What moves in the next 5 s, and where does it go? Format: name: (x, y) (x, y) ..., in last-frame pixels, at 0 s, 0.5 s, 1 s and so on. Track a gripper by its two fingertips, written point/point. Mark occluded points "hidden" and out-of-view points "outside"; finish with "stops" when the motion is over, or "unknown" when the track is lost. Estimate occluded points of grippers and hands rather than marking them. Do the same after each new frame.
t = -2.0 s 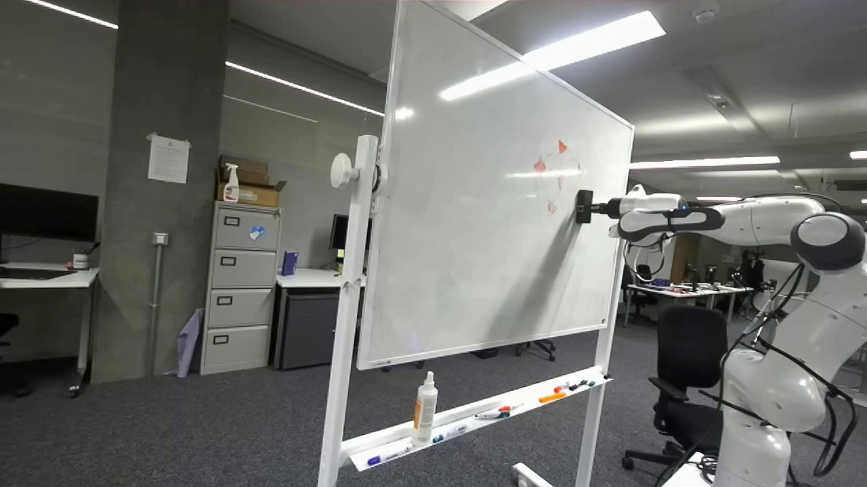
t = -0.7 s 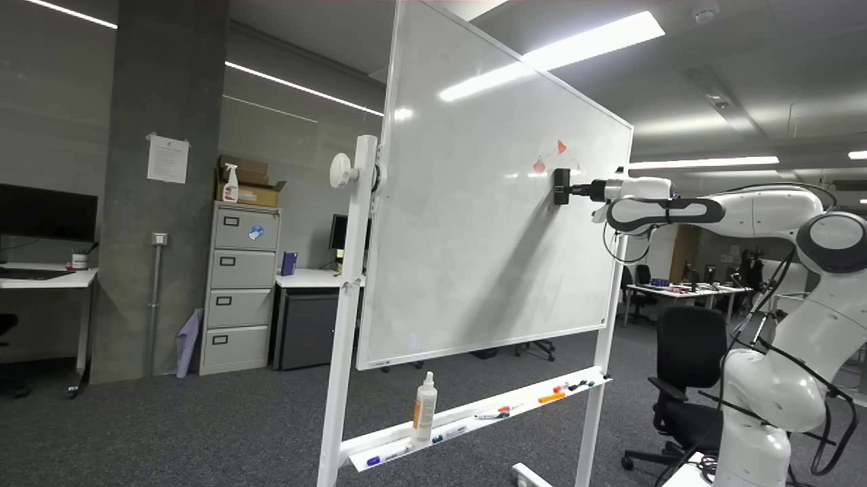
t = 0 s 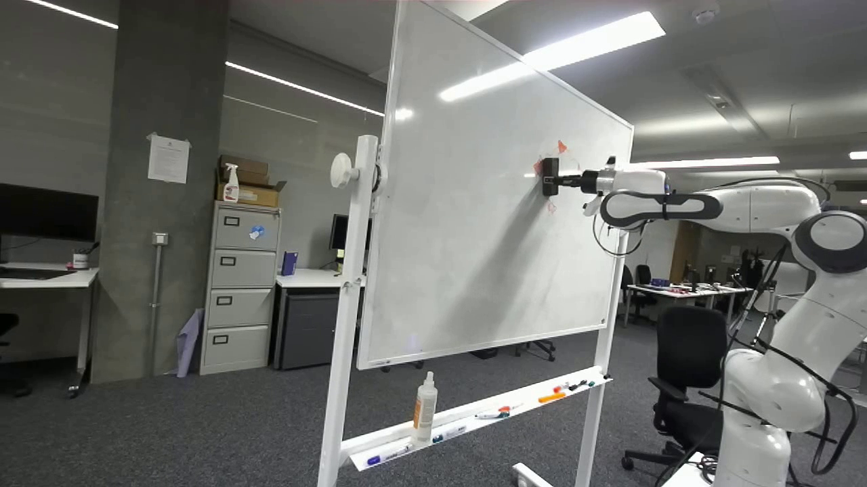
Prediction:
black whiteboard eraser: (550, 176) (559, 171) (568, 166) (578, 166) (576, 166) (567, 163) (563, 162) (571, 164) (580, 166) (589, 171) (586, 174)
gripper: (552, 178)/(544, 179) (555, 172)/(547, 173) (571, 168)/(563, 168) (582, 169)/(573, 169) (579, 168)/(570, 168) (568, 164)/(560, 165) (566, 164)/(557, 165) (569, 164)/(560, 165) (585, 168)/(575, 168) (593, 174)/(584, 173) (592, 175)/(582, 174)

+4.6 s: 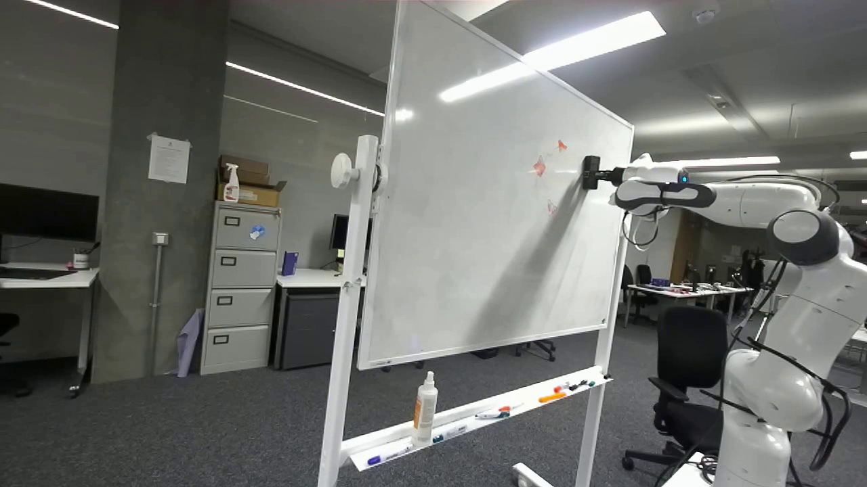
black whiteboard eraser: (591, 172) (584, 174) (578, 176) (573, 180) (568, 184) (573, 188) (578, 193) (582, 196) (570, 188) (561, 184) (561, 184)
gripper: (594, 175)/(585, 174) (590, 175)/(581, 174) (581, 178)/(572, 178) (573, 184)/(564, 184) (570, 187)/(561, 187) (573, 188)/(565, 187) (584, 197)/(575, 195) (584, 198)/(576, 197) (573, 190)/(564, 189) (562, 187)/(554, 186) (563, 187)/(555, 187)

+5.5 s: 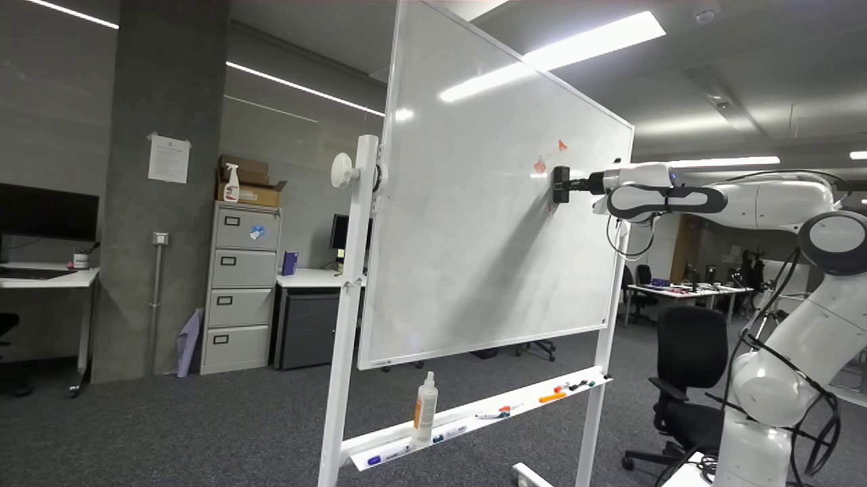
black whiteboard eraser: (561, 184) (561, 184) (559, 176) (559, 162) (559, 152) (559, 147) (564, 145) (568, 143) (566, 142) (557, 142) (546, 147)
gripper: (563, 187)/(555, 187) (563, 187)/(555, 187) (561, 179)/(553, 179) (562, 165)/(553, 164) (562, 155)/(553, 154) (561, 150)/(553, 150) (566, 147)/(558, 146) (575, 146)/(566, 145) (572, 146)/(564, 145) (558, 144)/(550, 144) (547, 149)/(539, 149)

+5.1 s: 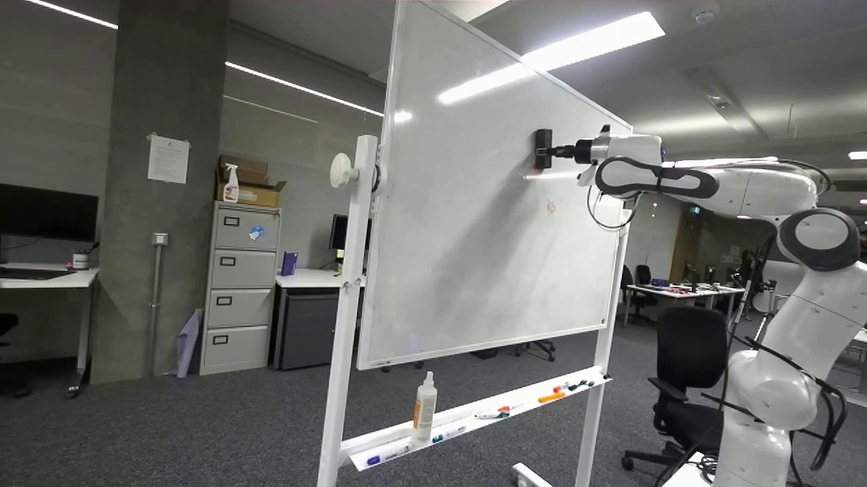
black whiteboard eraser: (543, 149) (534, 161) (535, 163) (542, 162) (550, 161) (546, 162) (534, 165) (529, 170) (536, 172) (544, 175) (551, 183)
gripper: (544, 151)/(537, 152) (535, 164)/(528, 165) (535, 165)/(528, 166) (546, 163)/(538, 164) (553, 161)/(544, 163) (549, 161)/(540, 163) (533, 167)/(525, 170) (529, 170)/(521, 173) (540, 172)/(532, 174) (548, 176)/(539, 177) (552, 186)/(544, 185)

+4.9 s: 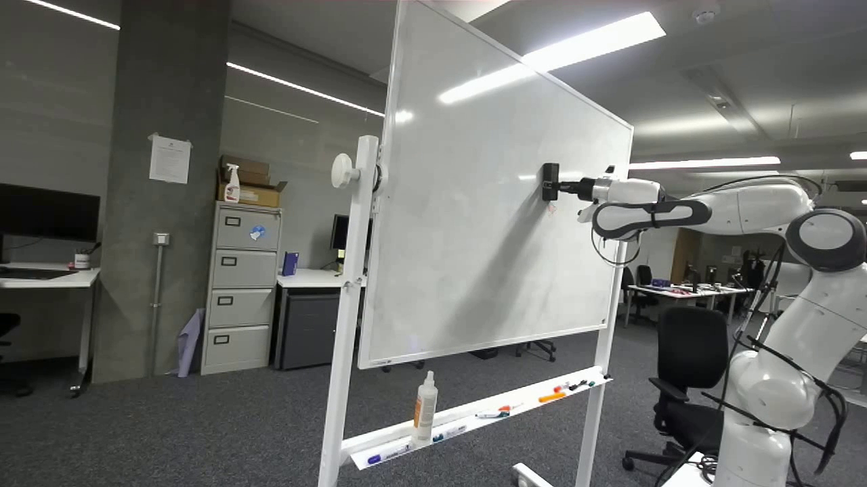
black whiteboard eraser: (550, 181) (556, 195) (558, 200) (563, 203) (567, 205) (565, 209) (549, 214) (532, 220) (529, 210) (533, 193) (537, 175)
gripper: (552, 184)/(544, 184) (557, 198)/(549, 198) (560, 203)/(552, 202) (570, 208)/(562, 207) (573, 210)/(565, 208) (569, 209)/(561, 208) (550, 213)/(543, 213) (530, 222)/(524, 224) (527, 220)/(521, 222) (541, 193)/(535, 198) (540, 178)/(533, 184)

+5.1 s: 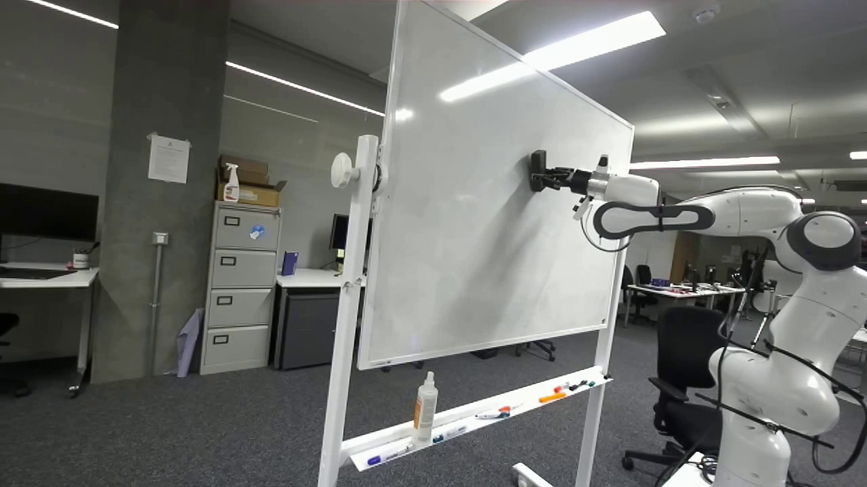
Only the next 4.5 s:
black whiteboard eraser: (538, 170) (531, 154) (535, 162) (539, 183) (544, 205) (546, 223) (541, 220) (536, 217) (538, 213) (546, 209)
gripper: (539, 170)/(532, 175) (532, 153)/(526, 158) (537, 161)/(531, 167) (538, 198)/(532, 204) (537, 226)/(533, 231) (552, 221)/(546, 226) (554, 217)/(548, 221) (539, 215)/(534, 219) (540, 208)/(534, 212) (548, 205)/(543, 209)

